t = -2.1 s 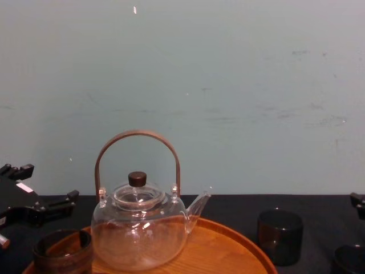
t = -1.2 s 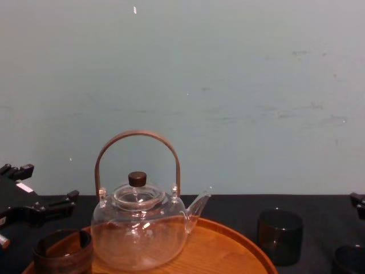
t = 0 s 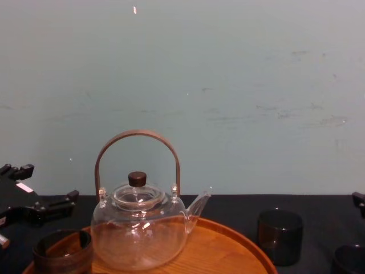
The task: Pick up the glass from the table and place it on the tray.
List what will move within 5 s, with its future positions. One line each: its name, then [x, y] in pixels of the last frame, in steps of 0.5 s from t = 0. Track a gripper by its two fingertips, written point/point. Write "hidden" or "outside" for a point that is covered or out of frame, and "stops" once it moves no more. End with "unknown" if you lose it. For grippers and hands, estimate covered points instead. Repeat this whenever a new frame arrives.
right gripper: [354, 197]/[364, 188] outside outside outside outside outside outside outside outside outside [337, 272]/[364, 251]

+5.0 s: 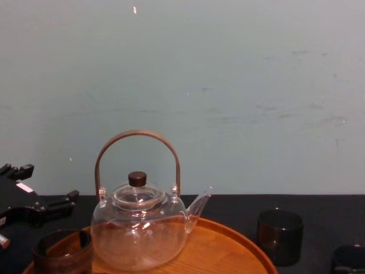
dark tinted glass: [353, 269] [353, 269] [351, 265] [337, 249] [298, 237] [246, 243] [220, 261] [216, 270] [216, 271] stops
right gripper: [337, 272]/[364, 251] [336, 272]/[364, 251] [335, 266]/[363, 245] [322, 247]/[350, 224] [281, 232]/[307, 206] [229, 245]/[253, 213] [204, 267]/[225, 237] [200, 273]/[218, 254] [201, 273]/[219, 261] [202, 273]/[219, 268] [203, 273]/[220, 273]

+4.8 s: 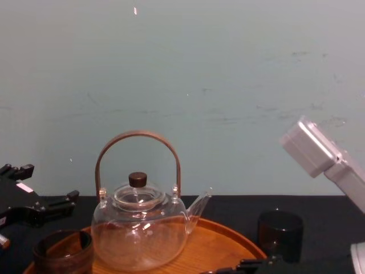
right gripper: [202, 273]/[220, 272] [204, 273]/[222, 273] [207, 273]/[225, 273] [225, 271]/[245, 267] [280, 261]/[314, 239] [312, 253]/[344, 224] [314, 242]/[346, 219] [304, 235]/[338, 216] [291, 232]/[324, 214] [278, 228]/[311, 212] [269, 225]/[302, 208]

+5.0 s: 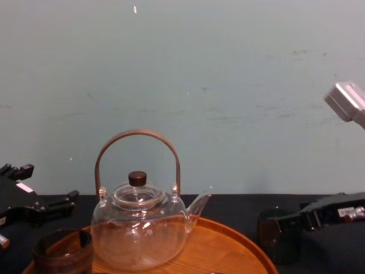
dark tinted glass: [279, 237] [279, 237] [278, 237] [277, 236] [278, 236] [278, 232] [279, 223] [265, 217] [243, 211] [228, 214] [227, 229]
right gripper: [269, 225]/[302, 208] [260, 221]/[293, 204] [258, 227]/[290, 211] [258, 233]/[290, 216] [259, 232]/[290, 217] [261, 228]/[290, 213] [265, 219]/[291, 204] [253, 214]/[278, 196] [231, 211]/[255, 189] [217, 215]/[240, 191] [214, 231]/[237, 207]

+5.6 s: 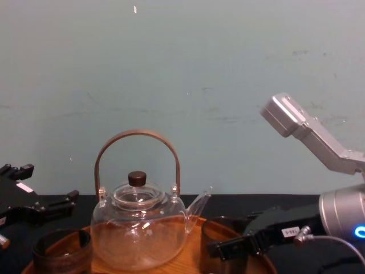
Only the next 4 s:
right gripper: [209, 251]/[234, 225] [210, 253]/[236, 227] [210, 255]/[238, 228] [213, 250]/[241, 224] [240, 239]/[267, 213] [275, 213]/[306, 191] [310, 183]/[347, 166] [311, 196]/[350, 180] [312, 205]/[352, 191]

